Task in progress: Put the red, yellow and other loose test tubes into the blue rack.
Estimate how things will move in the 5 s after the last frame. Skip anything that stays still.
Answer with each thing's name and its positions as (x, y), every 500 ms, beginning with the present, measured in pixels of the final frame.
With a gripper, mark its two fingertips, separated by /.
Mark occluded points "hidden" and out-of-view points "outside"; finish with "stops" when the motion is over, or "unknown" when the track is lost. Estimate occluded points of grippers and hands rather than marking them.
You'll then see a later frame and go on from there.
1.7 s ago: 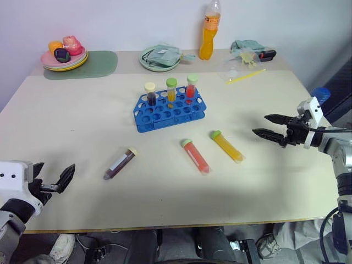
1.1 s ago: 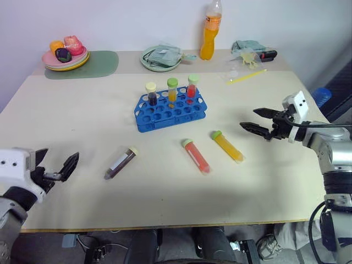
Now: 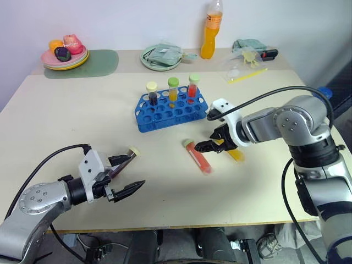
red test tube with light green cap: (196, 157) (196, 157) (194, 156) (189, 112) (191, 82) (195, 85) (197, 91) (197, 93) (198, 94) (196, 99) (199, 102)
yellow test tube with green cap: (228, 146) (228, 146) (228, 146) (228, 146) hidden hidden hidden hidden (236, 142) (239, 139) hidden
left gripper: (131, 157)/(145, 180) (130, 158)/(144, 183) (130, 160)/(143, 184) (123, 147)/(141, 167) (125, 128)/(147, 143) (132, 121)/(155, 135) (136, 120)/(159, 136) (136, 121)/(159, 137) (136, 122)/(159, 137) (136, 122)/(159, 138) (141, 128)/(162, 145)
right gripper: (195, 148)/(210, 137) (188, 152)/(202, 141) (184, 152)/(196, 144) (181, 104)/(193, 100) (186, 73)/(199, 71) (192, 76)/(204, 75) (193, 82)/(204, 81) (193, 84)/(204, 83) (194, 86)/(205, 84) (192, 90)/(206, 87) (203, 92)/(226, 83)

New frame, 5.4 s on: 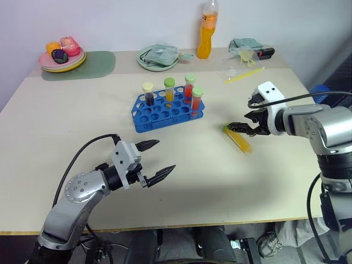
yellow test tube with green cap: (238, 139) (240, 138) (241, 138) (236, 134) (217, 115) (198, 96) (178, 93) (174, 96) (175, 99) (176, 102) (178, 106)
left gripper: (160, 141)/(176, 165) (171, 146)/(184, 173) (168, 146)/(182, 171) (163, 141)/(179, 165) (155, 136)/(173, 158) (148, 131)/(167, 150) (126, 122)/(150, 135) (119, 119)/(144, 131) (121, 120)/(146, 132) (122, 122)/(147, 134) (120, 125)/(144, 136)
right gripper: (228, 127)/(244, 116) (228, 139)/(244, 128) (234, 136)/(244, 129) (231, 129)/(240, 124) (212, 115)/(222, 108) (194, 100)/(205, 92) (172, 95)/(185, 92) (169, 96)/(180, 94) (168, 97)/(181, 93) (166, 99)/(182, 90) (168, 109)/(185, 92)

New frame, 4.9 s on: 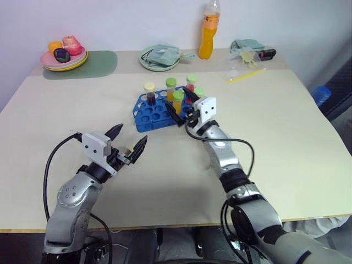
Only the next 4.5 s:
dark brown test tube with cream cap: (120, 163) (120, 163) (120, 163) (128, 122) (142, 92) (154, 98) (160, 102) (159, 106) (157, 110) (157, 111)
left gripper: (123, 124)/(147, 135) (119, 139)/(138, 150) (119, 156)/(130, 167) (123, 116)/(136, 122) (136, 86)/(149, 88) (147, 91)/(160, 93) (153, 94)/(167, 96) (151, 97)/(167, 102) (120, 118)/(141, 126) (79, 146)/(100, 154)
right gripper: (164, 100)/(183, 87) (178, 136)/(187, 114) (190, 169)/(189, 141) (183, 153)/(188, 129) (177, 135)/(189, 118) (184, 132)/(199, 117) (189, 130)/(204, 117) (190, 131)/(205, 117) (216, 135)/(229, 119) (251, 137)/(263, 122)

